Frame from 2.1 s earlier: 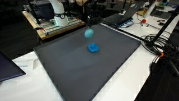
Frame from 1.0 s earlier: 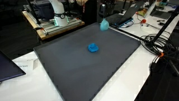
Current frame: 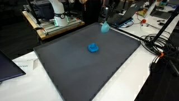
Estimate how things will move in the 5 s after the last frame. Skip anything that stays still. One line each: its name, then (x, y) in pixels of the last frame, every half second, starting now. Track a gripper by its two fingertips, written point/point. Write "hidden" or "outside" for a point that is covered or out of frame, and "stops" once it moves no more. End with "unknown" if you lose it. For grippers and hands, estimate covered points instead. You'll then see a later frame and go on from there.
teal spoon with black handle: (106, 24) (107, 28) (108, 35) (108, 40) (108, 42) (108, 43) (108, 42) (110, 43) (108, 43) (105, 42) (102, 41)
gripper: (107, 14)/(110, 15) (111, 18)/(113, 20) (112, 27)/(114, 30) (113, 32)/(114, 35) (112, 34)/(113, 37) (112, 36)/(113, 37) (112, 35)/(114, 36) (113, 36)/(116, 36) (110, 37)/(113, 36) (106, 36)/(109, 34) (101, 35)/(105, 33)

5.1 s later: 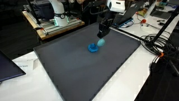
teal spoon with black handle: (101, 40) (101, 40) (101, 41) (100, 41) (99, 42) (97, 42) (96, 43) (95, 44) (95, 45) (95, 47) (96, 47)
gripper: (101, 35)/(105, 33) (100, 35)/(104, 32) (98, 36)/(102, 33) (97, 38)/(100, 34) (97, 38)/(100, 34) (95, 40)/(98, 36) (91, 41)/(94, 36) (90, 45)/(93, 40) (90, 48)/(92, 42) (90, 49)/(93, 44) (91, 51)/(93, 45)

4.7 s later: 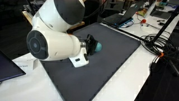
teal spoon with black handle: (96, 47) (97, 47) (98, 47) (98, 45) (98, 40) (99, 35) (99, 33) (101, 37) (102, 42) (101, 46) (98, 47)
gripper: (90, 50)/(93, 45) (91, 50)/(94, 44) (92, 48)/(96, 42) (92, 45)/(97, 40) (90, 37)/(95, 33) (92, 29)/(98, 26) (95, 27)/(101, 26) (95, 28)/(101, 26) (100, 35)/(105, 33) (99, 42)/(104, 40) (96, 44)/(101, 42)

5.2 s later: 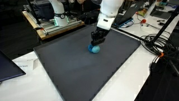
teal spoon with black handle: (96, 47) (93, 45) (90, 43) (89, 40) (88, 38) (88, 38) (89, 38) (91, 39) (91, 39) (95, 38) (99, 36)
blue lump of dough: (93, 48) (91, 46) (89, 44) (88, 43) (87, 42) (87, 42) stops
gripper: (95, 42)/(99, 41) (91, 41)/(96, 39) (89, 38)/(94, 37) (87, 35)/(91, 34) (86, 33)/(90, 31) (87, 32)/(91, 30) (90, 34)/(92, 31) (92, 36)/(94, 33) (91, 37)/(94, 33) (95, 36)/(98, 32) (98, 31)/(101, 28)

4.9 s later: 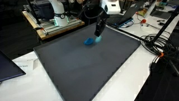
teal spoon with black handle: (98, 37) (99, 34) (100, 30) (101, 30) (102, 31) (102, 33) (101, 36) (100, 39) (99, 40) (99, 40) (100, 39)
gripper: (98, 33)/(100, 30) (100, 24)/(103, 22) (100, 23)/(103, 21) (101, 23)/(104, 21) (106, 25)/(109, 24) (105, 28)/(108, 29) (106, 32)/(108, 33) (103, 33)/(106, 35) (102, 36)/(104, 38) (103, 35)/(106, 36) (103, 34)/(106, 34)

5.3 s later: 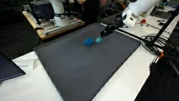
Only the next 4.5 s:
teal spoon with black handle: (101, 38) (100, 39) (99, 39) (98, 40) (99, 40) (99, 40) (96, 40) hidden hidden hidden
gripper: (103, 34)/(107, 33) (101, 35)/(105, 34) (99, 37)/(103, 35) (98, 38)/(102, 35) (97, 39)/(101, 35) (98, 38)/(102, 35) (95, 39)/(100, 35) (86, 41)/(90, 36) (84, 42)/(87, 37) (86, 41)/(89, 36)

